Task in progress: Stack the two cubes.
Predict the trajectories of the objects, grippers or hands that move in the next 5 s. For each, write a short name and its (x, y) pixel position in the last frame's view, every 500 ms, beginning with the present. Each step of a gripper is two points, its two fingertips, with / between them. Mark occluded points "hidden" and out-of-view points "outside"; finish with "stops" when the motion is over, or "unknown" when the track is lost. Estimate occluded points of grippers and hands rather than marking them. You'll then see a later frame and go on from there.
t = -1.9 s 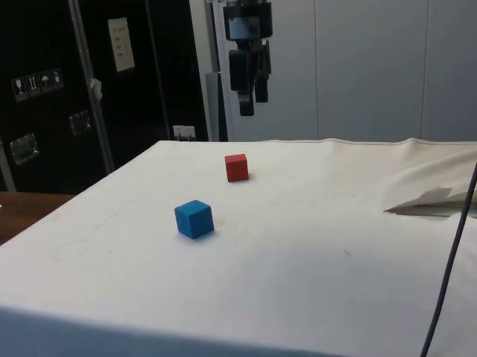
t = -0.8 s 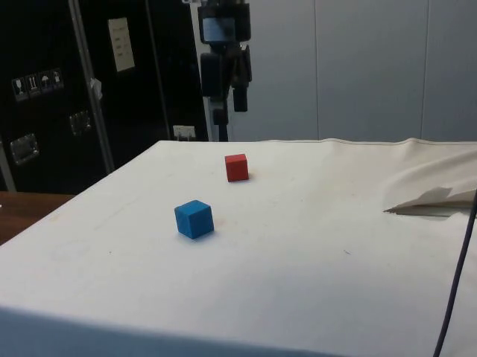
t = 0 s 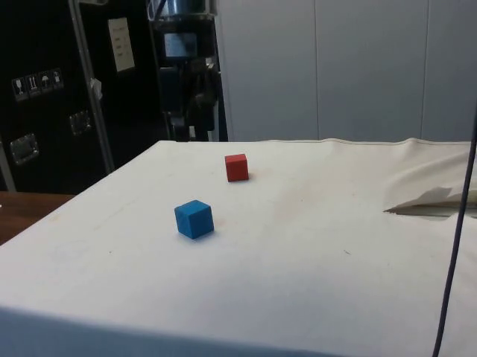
black robot gripper: (182, 140)/(203, 129) (168, 147)/(200, 135) (164, 166)/(198, 153) (154, 193)/(191, 179) (159, 200)/(197, 185) (161, 202)/(199, 185) (163, 203)/(201, 185) (162, 206)/(203, 186) (161, 210)/(203, 190) (167, 211)/(207, 192) (171, 218)/(208, 199)

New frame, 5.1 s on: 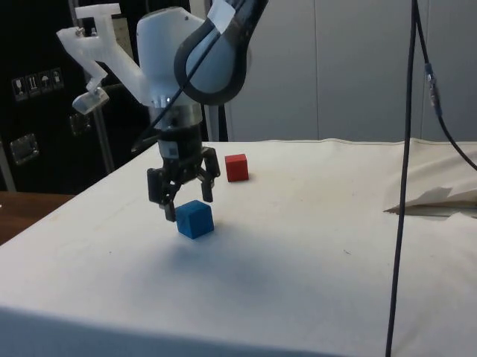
blue cube: (195, 219) (195, 219) (196, 219) (193, 197) (190, 175) (191, 150) (199, 142) (208, 140) (217, 139) (225, 139) (230, 139)
black robot gripper: (171, 219)/(208, 201) (177, 229)/(213, 209) (185, 228)/(208, 214) (181, 208)/(205, 193) (178, 187)/(202, 172) (179, 161)/(203, 147) (188, 153)/(210, 139) (197, 151)/(218, 138) (206, 149)/(227, 136) (214, 148)/(234, 136) (220, 147)/(240, 137)

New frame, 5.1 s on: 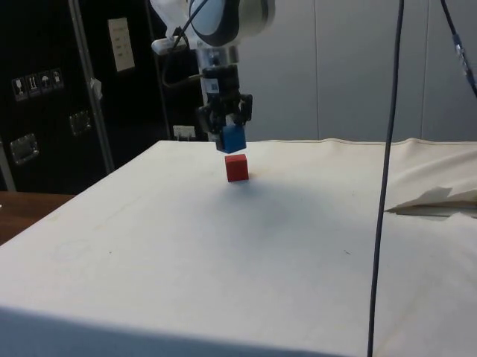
blue cube: (231, 139) (234, 136) (233, 138) (233, 140) (232, 142) (233, 150) stops
black robot gripper: (221, 147)/(241, 137) (224, 144)/(244, 135) (223, 146)/(243, 137) (222, 148)/(242, 139) (221, 150)/(241, 141) (223, 157)/(243, 147) (215, 155)/(250, 146) (212, 142)/(247, 135) (203, 126)/(240, 118) (194, 110)/(233, 102) (186, 98)/(225, 91)

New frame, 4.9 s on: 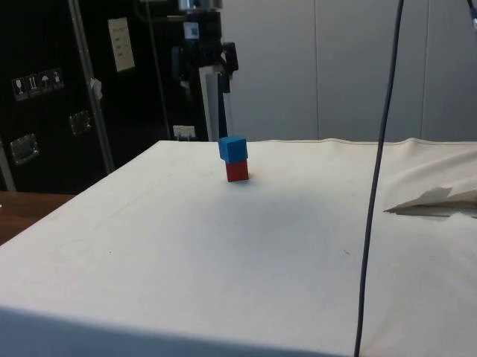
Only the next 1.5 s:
black robot gripper: (188, 100)/(227, 92) (181, 93)/(219, 86) (185, 88)/(224, 81) (197, 89)/(232, 82)

